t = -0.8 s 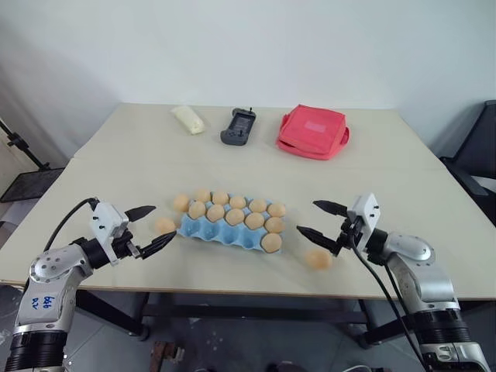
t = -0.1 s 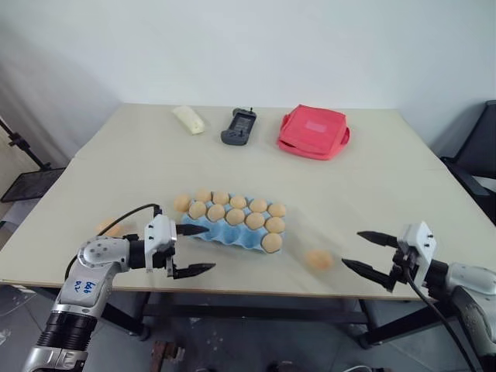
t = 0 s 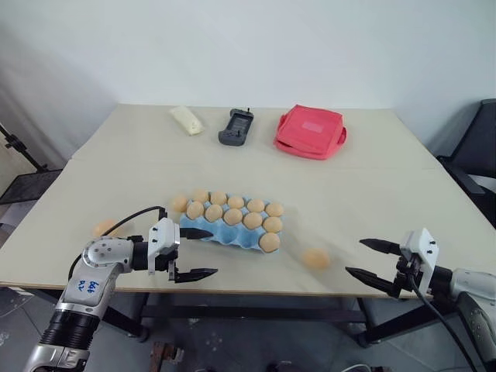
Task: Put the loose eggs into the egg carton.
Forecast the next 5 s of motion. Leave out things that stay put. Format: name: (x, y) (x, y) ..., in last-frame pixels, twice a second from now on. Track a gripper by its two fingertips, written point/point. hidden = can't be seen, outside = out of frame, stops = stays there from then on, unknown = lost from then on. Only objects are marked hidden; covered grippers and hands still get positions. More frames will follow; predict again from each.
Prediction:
brown egg: (319, 260) (319, 260) (287, 235) (257, 231) (245, 236) stops
brown egg: hidden (162, 227) (162, 227) (162, 227) (162, 227) (162, 227) (162, 227) (163, 218) (200, 215) (225, 220) (225, 225)
left gripper: (214, 235)/(219, 270) (205, 232)/(211, 267) (184, 229)/(194, 262) (173, 230)/(187, 261) (129, 239)/(153, 263) (117, 231)/(144, 248) (143, 208)/(168, 222) (157, 214)/(176, 221) (194, 213)/(210, 223) (215, 209)/(231, 227) (191, 198)/(210, 212)
right gripper: (359, 241)/(345, 268) (314, 237)/(306, 263) (281, 219)/(273, 239) (250, 212)/(240, 236) (259, 219)/(254, 252) (278, 221)/(274, 257) (285, 218)/(279, 252) (287, 216)/(279, 250) (301, 215)/(290, 247) (311, 214)/(298, 244) (307, 212)/(294, 243)

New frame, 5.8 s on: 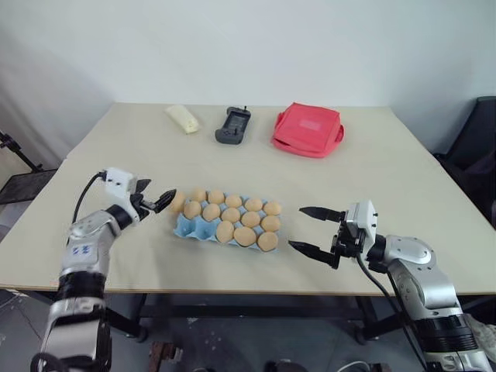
brown egg: (178, 203) (174, 201) (172, 202) (185, 197) (205, 226) stops
brown egg: hidden hidden hidden hidden (103, 229) (103, 229) (103, 229) (103, 229) (104, 226) (144, 226) (184, 227)
left gripper: (151, 180)/(177, 189) (165, 190)/(188, 199) (167, 195)/(183, 199) (184, 186)/(197, 200) (189, 210)/(203, 233) (108, 229)/(134, 246) (49, 249)/(87, 251) (80, 220)/(110, 224) (102, 217)/(119, 219) (134, 213)/(150, 226) (166, 209)/(181, 232)
right gripper: (299, 209)/(288, 242) (301, 211)/(289, 243) (301, 208)/(288, 241) (301, 209)/(288, 241) (301, 210)/(287, 242) (292, 209)/(282, 243) (284, 207)/(277, 244) (283, 209)/(275, 246) (281, 212)/(274, 249) (288, 214)/(279, 249) (295, 216)/(284, 250)

